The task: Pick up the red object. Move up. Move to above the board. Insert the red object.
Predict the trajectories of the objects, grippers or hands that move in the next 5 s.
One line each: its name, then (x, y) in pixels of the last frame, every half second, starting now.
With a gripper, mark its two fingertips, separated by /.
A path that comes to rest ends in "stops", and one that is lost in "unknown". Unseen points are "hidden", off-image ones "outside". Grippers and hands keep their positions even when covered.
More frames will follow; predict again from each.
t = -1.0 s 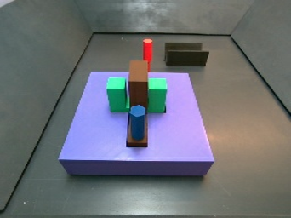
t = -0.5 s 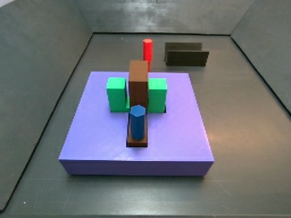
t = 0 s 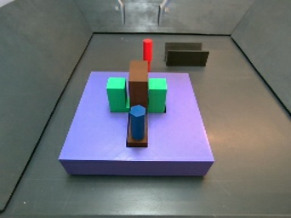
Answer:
red peg: (147, 56) (147, 56) (147, 56) (147, 56) (147, 56) (147, 56) (147, 56) (147, 56) (142, 54) (141, 52) (141, 47)
gripper: (158, 24)/(124, 23) (159, 42)/(127, 41) (162, 47)/(130, 46) (161, 55)/(130, 54) (157, 54)/(126, 53) (156, 55)/(125, 53) (156, 53)/(126, 52) (156, 54)/(125, 52) (148, 52)/(134, 52) (148, 47)/(134, 47) (148, 46)/(134, 45)

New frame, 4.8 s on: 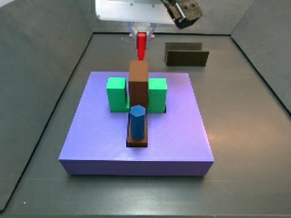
red peg: (141, 51) (141, 41) (139, 9) hidden hidden (138, 0) (133, 5) (136, 24) (141, 45) (140, 52) (140, 57)
gripper: (148, 48)/(134, 47) (148, 42)/(134, 42) outside outside outside outside outside (146, 20)/(125, 19) (151, 39)/(131, 38) (150, 47)/(131, 46) (149, 52)/(131, 51)

